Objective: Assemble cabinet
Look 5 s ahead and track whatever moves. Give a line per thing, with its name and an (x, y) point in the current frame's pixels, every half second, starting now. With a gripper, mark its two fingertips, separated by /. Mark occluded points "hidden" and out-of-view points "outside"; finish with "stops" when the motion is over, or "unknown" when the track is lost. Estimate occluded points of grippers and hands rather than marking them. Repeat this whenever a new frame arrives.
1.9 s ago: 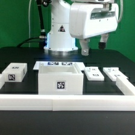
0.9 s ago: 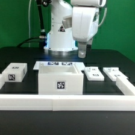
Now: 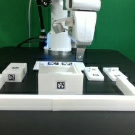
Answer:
white cabinet body: (61, 79) (61, 79) (61, 79) (61, 79) (61, 79) (61, 79) (61, 78) (61, 78) (70, 83) (81, 86) (90, 87)
gripper: (79, 60)/(74, 54) (76, 61)/(71, 55) (69, 62)/(65, 56) (69, 66)/(65, 60) (68, 74)/(65, 66) (68, 74)/(65, 68) (66, 72)/(66, 71) (66, 71)/(66, 71) (75, 75)/(74, 75) (89, 78)/(88, 78) (93, 79)/(93, 78)

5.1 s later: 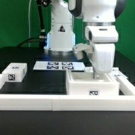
white cabinet body: (92, 87) (105, 87) stops
gripper: (96, 79)/(96, 78) (109, 79)/(109, 78) (110, 79)/(110, 78) (113, 83)/(107, 74) (112, 79)/(106, 69) (117, 65)/(114, 58) (118, 66)/(115, 59) (118, 68)/(114, 61) (117, 75)/(114, 68) (117, 75)/(114, 69) (115, 72)/(115, 71)

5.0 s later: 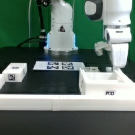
white cabinet door with handle: (116, 74) (115, 71) (108, 64) (103, 65) (104, 65) (107, 65) (107, 65) (106, 66) (108, 68) (109, 70) (110, 72)
gripper: (115, 72)/(115, 71) (115, 70)/(114, 69) (109, 60)/(109, 60) (102, 63)/(102, 62) (104, 62)/(104, 62) (106, 62)/(106, 61) (106, 62)/(106, 61) (106, 63)/(106, 62) (107, 65)/(107, 64) (108, 67)/(107, 66) (108, 68)/(108, 67)

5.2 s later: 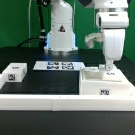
white cabinet door with handle: (110, 72) (112, 77) stops
gripper: (109, 69)/(109, 69) (111, 74)/(111, 73) (111, 74)/(110, 73) (112, 78)/(109, 71) (112, 67)/(109, 60) (104, 55)/(102, 51) (103, 55)/(101, 51) (100, 60)/(97, 55) (97, 70)/(95, 64) (96, 73)/(94, 67) (95, 72)/(94, 70)

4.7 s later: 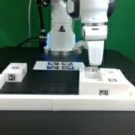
white cabinet door with handle: (94, 74) (94, 74) (93, 72) (92, 68) (90, 64) (89, 63) (87, 63) (87, 64) (87, 64) (88, 64) (87, 66)
gripper: (95, 73)/(94, 68) (94, 71)/(94, 70) (94, 71)/(94, 71) (94, 63)/(94, 63) (91, 61)/(91, 60) (90, 59)/(90, 59) (89, 59)/(89, 59) (88, 60)/(88, 59) (88, 60)/(88, 60) (89, 61)/(89, 60) (87, 62)/(87, 61)

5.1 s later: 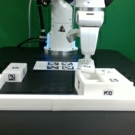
white cabinet body: (103, 87) (104, 87) (105, 87) (105, 87) stops
white cabinet door with handle: (113, 77) (114, 78) (115, 78) (115, 78) (115, 78) stops
white cabinet door with handle: (86, 66) (88, 66) (89, 68) (90, 69) (92, 72) (94, 75) (96, 77) stops
gripper: (87, 62)/(87, 62) (88, 62)/(88, 62) (90, 64)/(90, 63) (90, 65)/(90, 65) (94, 70)/(94, 70) (97, 74)/(96, 73) (97, 75)/(95, 72) (98, 78)/(94, 70) (89, 66)/(94, 62) (91, 65)/(100, 62) (84, 64)/(104, 61)

